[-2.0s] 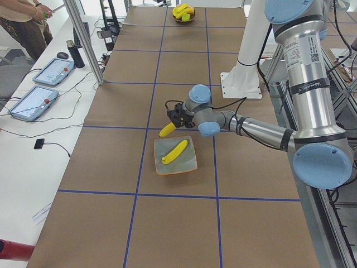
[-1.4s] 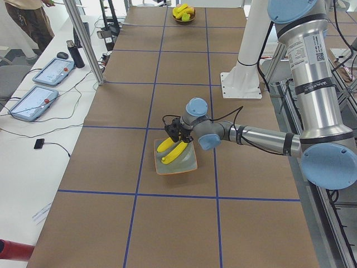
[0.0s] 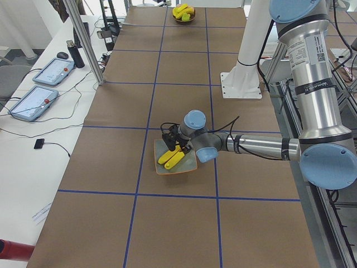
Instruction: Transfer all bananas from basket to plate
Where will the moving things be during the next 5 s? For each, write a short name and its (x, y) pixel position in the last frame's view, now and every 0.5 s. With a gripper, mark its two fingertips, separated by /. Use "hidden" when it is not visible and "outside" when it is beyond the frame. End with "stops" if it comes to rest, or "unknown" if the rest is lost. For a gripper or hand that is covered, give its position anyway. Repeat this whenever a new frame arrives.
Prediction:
curved yellow banana: (184, 12) (184, 12) (184, 12) (184, 12) (184, 12) (184, 12) (184, 12) (183, 12) (182, 11) (181, 11) (178, 7)
robot's left gripper: (180, 150)/(172, 136) (178, 142)/(170, 127) (176, 134)/(170, 119) stops
robot's right gripper: (165, 3)/outside (166, 3)/outside (175, 5)/(173, 0) (185, 9)/(181, 4) (191, 10)/(188, 5) (191, 10)/(188, 5) (190, 12)/(187, 7) (190, 13)/(188, 9) (190, 14)/(188, 10) (188, 13)/(187, 10) (186, 10)/(185, 7)

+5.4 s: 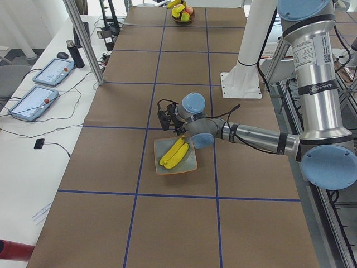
curved yellow banana: (175, 3) (168, 2) (161, 2) (158, 7) (157, 15) (159, 22) (166, 28) (173, 34) hidden hidden hidden
robot's left gripper: (175, 131)/(169, 115) (169, 119)/(164, 103) (164, 108)/(161, 91) (163, 94)/(160, 78) (163, 68)/(161, 53) (168, 54)/(166, 38) (171, 51)/(167, 35) (174, 48)/(169, 32) (174, 44)/(169, 28) stops
robot's right gripper: (182, 4)/(180, 2) outside (167, 2)/(166, 0) (164, 8)/(163, 6) (162, 16)/(161, 15) (166, 21)/(165, 21) (172, 29)/(170, 29) (178, 37)/(175, 37) (182, 41)/(179, 41) (184, 41)/(182, 41) (185, 41)/(182, 41)

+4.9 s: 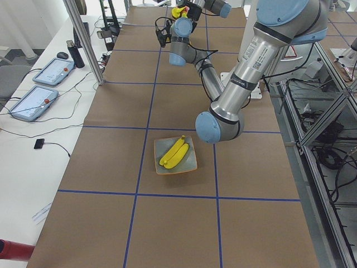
curved yellow banana: hidden (182, 38) (181, 38) (180, 43) (178, 55) (176, 79) (173, 103) (173, 118) (173, 133) (173, 148) (176, 155)
robot's left gripper: (173, 43)/(168, 29) (172, 40)/(169, 32) (172, 41)/(169, 34) (171, 46)/(168, 39) (171, 57)/(169, 51) (169, 79)/(167, 72) (166, 105)/(165, 98) (164, 127)/(164, 120) (161, 142)/(160, 135) (162, 149)/(161, 142) (163, 152)/(163, 140)
robot's right gripper: (185, 41)/(182, 41) (186, 41)/(184, 41) (189, 38)/(184, 39) (181, 33)/(176, 34) (166, 30)/(164, 29) (162, 25)/(160, 22) (164, 17)/(161, 13) stops

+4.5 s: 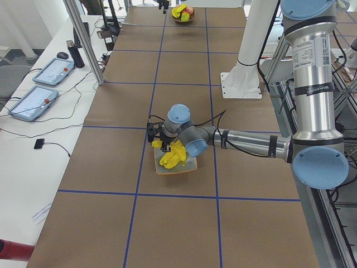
curved yellow banana: (173, 149) (176, 155) stops
robot's left gripper: (162, 149)/(161, 142) (163, 152)/(163, 140) (163, 147)/(163, 131) (163, 142)/(164, 126) stops
robot's right gripper: (165, 15)/(161, 11) (165, 15)/(161, 11) (166, 14)/(161, 10) (171, 9)/(166, 4) (184, 7)/(178, 3) (188, 9)/(181, 4) (185, 10)/(179, 5) (185, 11)/(179, 7) (183, 11)/(180, 9) (182, 10)/(179, 7) (179, 2)/outside

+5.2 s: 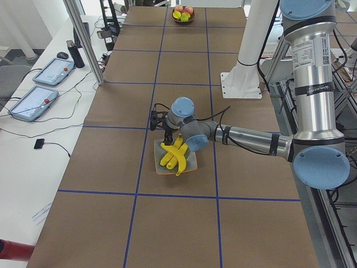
curved yellow banana: hidden hidden hidden (166, 4) (168, 12) (169, 20) (170, 27) (171, 28) (173, 29) (174, 31) (174, 34)
robot's left gripper: (165, 142)/(166, 126) (164, 137)/(165, 120) (157, 103)/(161, 87) (159, 69)/(164, 53) (164, 57)/(168, 41) (171, 49)/(175, 34) (175, 45)/(179, 30) (176, 43)/(180, 28) (179, 43)/(183, 28) (180, 39)/(183, 31) (180, 40)/(182, 32)
robot's right gripper: outside outside (166, 0)/outside (162, 5)/(163, 4) (160, 17)/(163, 17) (162, 27)/(166, 26) (166, 31)/(170, 31) (169, 34)/(173, 33) (169, 33)/(173, 32) (170, 33)/(174, 33) (168, 31)/(173, 30)

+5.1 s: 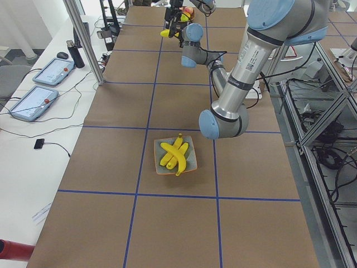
curved yellow banana: (174, 34) (174, 41) (173, 58) (171, 83) (170, 107) (168, 130) (166, 144) (163, 148) (161, 153) stops
robot's left gripper: (180, 40)/(182, 32) (180, 44)/(182, 37) (181, 59)/(183, 52) (179, 80)/(180, 73) (176, 109)/(177, 102) (172, 136)/(173, 128) (171, 149)/(171, 141) (171, 155)/(171, 147) (171, 157)/(172, 143) (171, 157)/(172, 140) (171, 152)/(172, 135)
robot's right gripper: (168, 30)/(174, 29) (165, 25)/(171, 25) (161, 24)/(166, 21) (159, 18)/(162, 14) (161, 11)/(161, 5) (164, 4)/outside stops

